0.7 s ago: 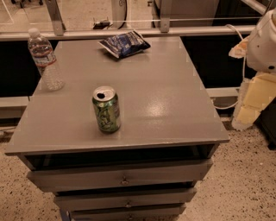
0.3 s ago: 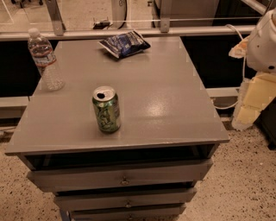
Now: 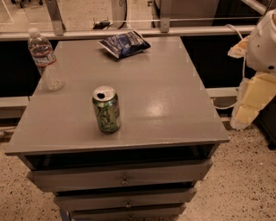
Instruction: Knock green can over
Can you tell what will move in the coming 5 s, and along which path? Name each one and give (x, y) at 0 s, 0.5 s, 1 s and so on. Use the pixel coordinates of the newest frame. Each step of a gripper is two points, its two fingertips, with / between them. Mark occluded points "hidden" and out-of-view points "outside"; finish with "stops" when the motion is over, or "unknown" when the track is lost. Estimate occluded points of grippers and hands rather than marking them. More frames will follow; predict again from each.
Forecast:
green soda can: (107, 110) (107, 110) (107, 110) (107, 110) (107, 110) (107, 110) (107, 110) (107, 110) (111, 107) (122, 101) (142, 90)
robot gripper with yellow fingers: (237, 126)/(229, 54) (199, 128)/(200, 60) (170, 127)/(179, 63) (150, 125)/(164, 63) (138, 126)/(155, 64) (109, 128)/(131, 69) (94, 133)/(118, 77) (87, 132)/(107, 86) (95, 118)/(108, 90) (110, 106)/(118, 88) (131, 98)/(136, 80)

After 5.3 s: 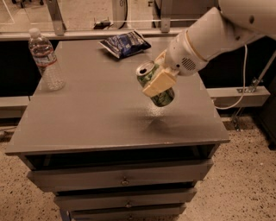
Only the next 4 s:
green soda can: (155, 84) (158, 89) (155, 95) (148, 100) (143, 99) (138, 99) (137, 98) stops
robot gripper with yellow fingers: (145, 92)/(148, 75) (150, 100)/(150, 80) (148, 107)/(147, 86) (143, 115)/(142, 88) (140, 124)/(140, 84) (137, 133)/(138, 79) (137, 136)/(139, 77) (144, 131)/(147, 74) (161, 119)/(166, 68)

